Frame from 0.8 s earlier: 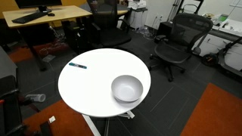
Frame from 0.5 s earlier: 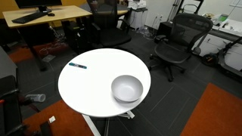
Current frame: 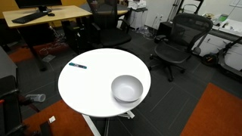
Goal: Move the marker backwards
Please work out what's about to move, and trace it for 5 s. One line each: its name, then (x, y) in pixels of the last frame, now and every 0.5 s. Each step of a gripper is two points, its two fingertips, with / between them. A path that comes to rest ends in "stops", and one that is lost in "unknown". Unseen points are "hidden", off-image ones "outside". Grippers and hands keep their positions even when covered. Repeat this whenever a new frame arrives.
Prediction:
gripper: outside (23, 19)/(11, 5) (30, 33)/(27, 21) (36, 41)/(38, 29) (41, 47)/(46, 36) (54, 52)/(59, 42) (58, 56)/(65, 47) (62, 58)/(67, 50) (68, 61)/(73, 53) (73, 63)/(77, 55) (76, 65)/(81, 57)

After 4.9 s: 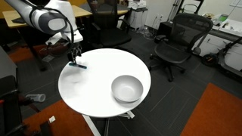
teal marker: (78, 66) (78, 66) (78, 65) (79, 65) (85, 60) (90, 56) (95, 55) (101, 57) (107, 59) (110, 63) (110, 63)
gripper: (76, 64)/(80, 56) (77, 67)/(81, 59) (79, 68)/(82, 62) (81, 67)/(82, 65) (84, 63)/(85, 61) (91, 58)/(92, 57) (101, 52)/(101, 51) (107, 57)/(107, 55) (111, 60)/(111, 59) (113, 61)/(113, 57) (113, 57)/(111, 51)

